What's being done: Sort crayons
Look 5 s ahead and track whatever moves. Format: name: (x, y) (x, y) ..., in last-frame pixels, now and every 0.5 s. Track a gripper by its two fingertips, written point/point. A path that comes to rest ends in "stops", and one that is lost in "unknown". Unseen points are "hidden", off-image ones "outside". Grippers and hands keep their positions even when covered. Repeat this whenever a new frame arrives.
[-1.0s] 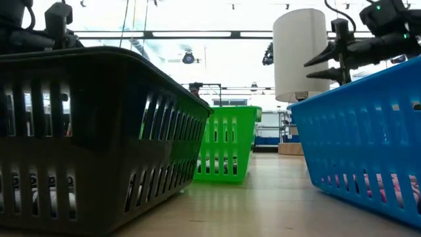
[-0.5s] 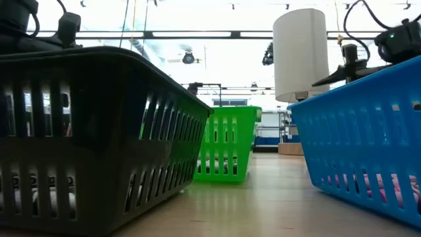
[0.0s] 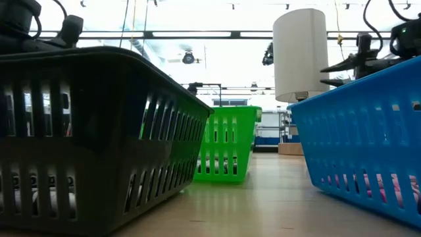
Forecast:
robot's right gripper: (320, 71)/(320, 80) (316, 62)/(315, 67) (308, 57)/(308, 63) (308, 72)/(309, 78) (312, 91)/(312, 94) stops

